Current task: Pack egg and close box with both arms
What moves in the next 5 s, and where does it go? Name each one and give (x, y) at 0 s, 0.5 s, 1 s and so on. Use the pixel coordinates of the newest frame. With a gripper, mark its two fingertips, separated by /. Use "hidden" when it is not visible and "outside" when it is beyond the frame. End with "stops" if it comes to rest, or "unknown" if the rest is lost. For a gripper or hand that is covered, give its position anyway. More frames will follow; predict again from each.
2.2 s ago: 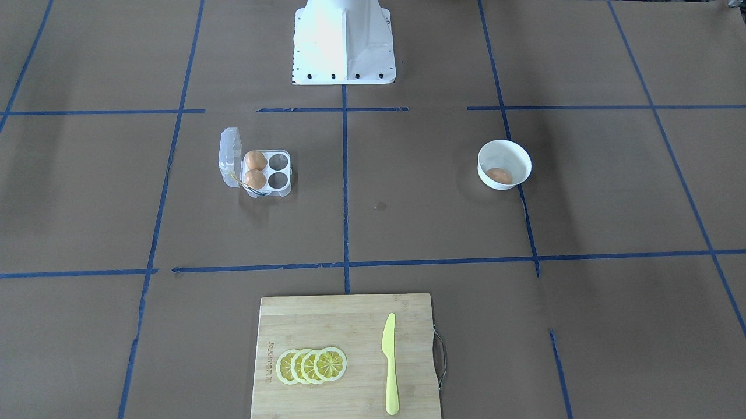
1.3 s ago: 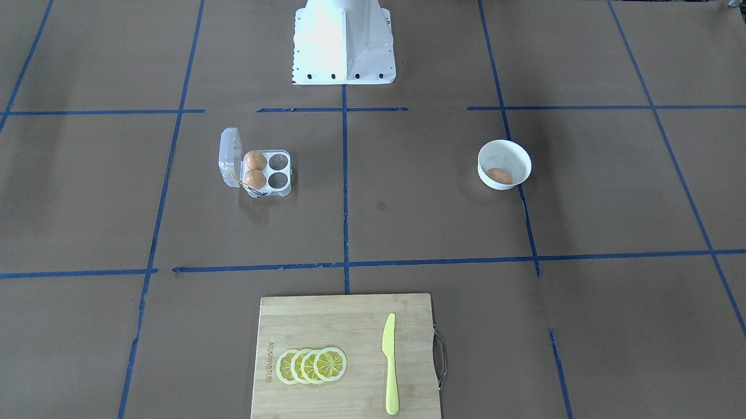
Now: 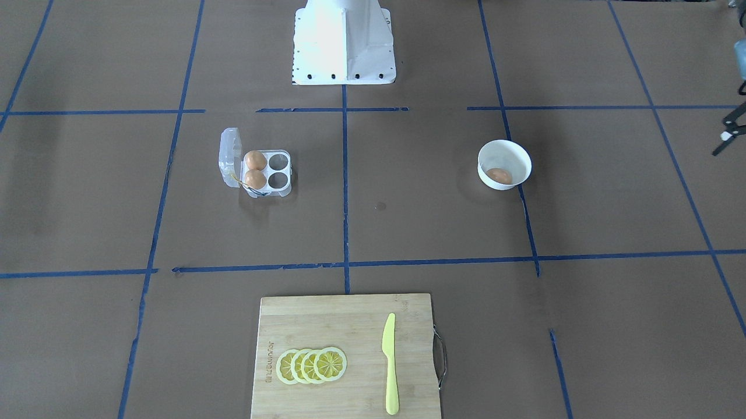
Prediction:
brown egg: (499, 177) (499, 177) (499, 177) (499, 177) (498, 176) (496, 174) (495, 172) (494, 170) (493, 167) (494, 161) (454, 158)
robot's left gripper: outside/(714, 155) (623, 174)/(592, 138) (543, 175)/(523, 148) (514, 174)/(497, 151) (504, 179)/(489, 156) (502, 180)/(487, 157) (500, 181)/(486, 159) (497, 180)/(485, 161) (496, 177)/(485, 160) (499, 171)/(488, 153) (463, 170)/(450, 151)

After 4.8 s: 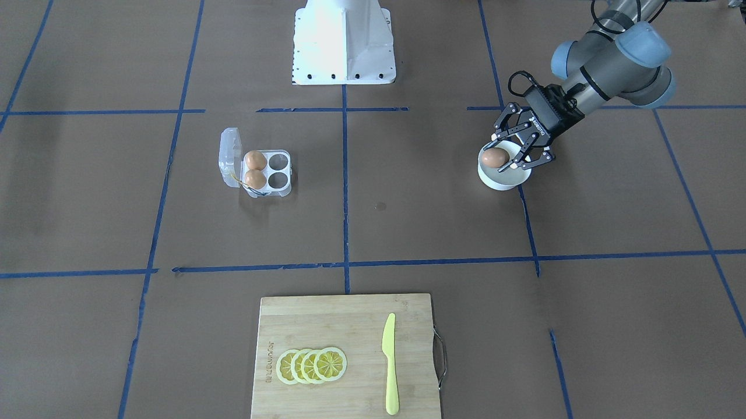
brown egg: (494, 157) (412, 158) (329, 159) (298, 157) (276, 156) stops
robot's left gripper: (492, 168)/(479, 149) (414, 177)/(400, 156) (331, 171)/(316, 152) (289, 167)/(274, 150) (284, 165)/(269, 149) (289, 167)/(266, 141) (300, 174)/(273, 142) (388, 195)/(357, 161) (575, 251)/(532, 215) outside outside
robot's right gripper: outside outside outside outside outside outside outside outside outside (1, 162)/outside (76, 162)/(47, 168)

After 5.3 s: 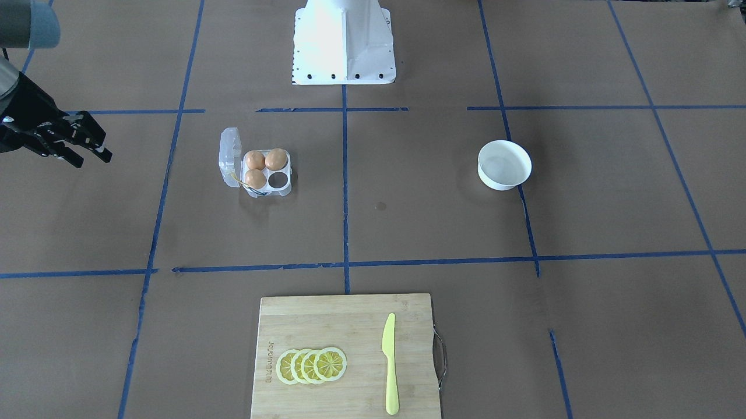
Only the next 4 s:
robot's right gripper: (111, 158)/(84, 163) (167, 153)/(148, 156) (235, 151)/(235, 151) (241, 154)/(241, 154) (158, 174)/(158, 174) (23, 168)/outside outside outside outside

